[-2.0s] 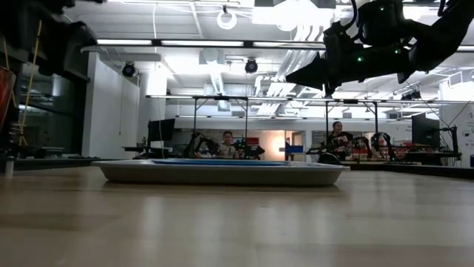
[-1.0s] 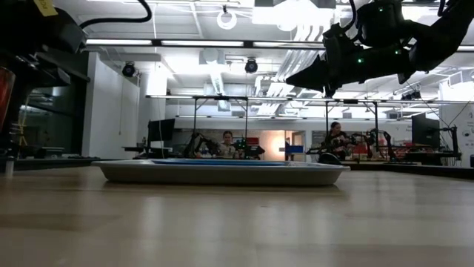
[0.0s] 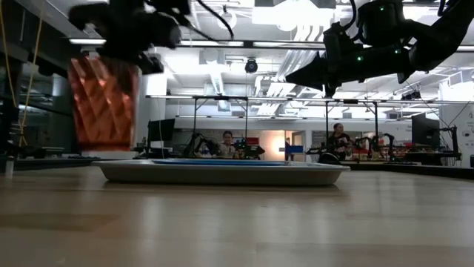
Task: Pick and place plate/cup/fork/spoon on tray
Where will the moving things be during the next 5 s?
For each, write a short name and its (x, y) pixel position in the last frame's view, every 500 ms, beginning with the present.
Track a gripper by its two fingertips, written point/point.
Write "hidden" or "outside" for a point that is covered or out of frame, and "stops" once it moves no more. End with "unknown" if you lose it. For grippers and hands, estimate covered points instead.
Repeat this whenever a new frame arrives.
faceted copper cup: (104, 104) (129, 115) (142, 123) (156, 130) (144, 128) (153, 132) stops
blue plate: (218, 162) (218, 162) (224, 162) (233, 162) stops
robot's left gripper: (125, 98)/(124, 98) (144, 111)/(143, 111) (156, 121)/(156, 121) (169, 123)/(169, 123) (162, 121)/(162, 121) (169, 123)/(164, 122) (176, 95)/(166, 89) (186, 6)/outside (168, 21)/(167, 16) (130, 12)/(130, 12) (115, 18)/(115, 18)
robot's right gripper: (285, 79)/(285, 79) (285, 81)/(285, 81) (285, 81)/(285, 81) (286, 83)/(286, 83) (286, 83)/(286, 83) (286, 84)/(286, 84) (286, 86)/(286, 86) (287, 89)/(287, 89) (288, 90)/(288, 90) (288, 91)/(288, 91) (289, 94)/(289, 94)

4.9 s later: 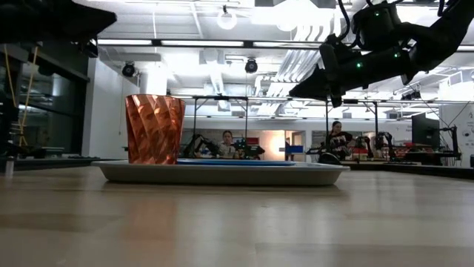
robot's left gripper: (117, 20)/(117, 20) (116, 40)/(116, 40) (117, 38)/(117, 38) (117, 59)/(117, 59) stops
robot's right gripper: (288, 93)/(288, 93) (289, 96)/(289, 96) (289, 96)/(289, 96) (292, 70)/(292, 70) (325, 52)/(324, 52) (364, 27)/(364, 27) (372, 36)/(372, 36) (372, 63)/(371, 63) stops

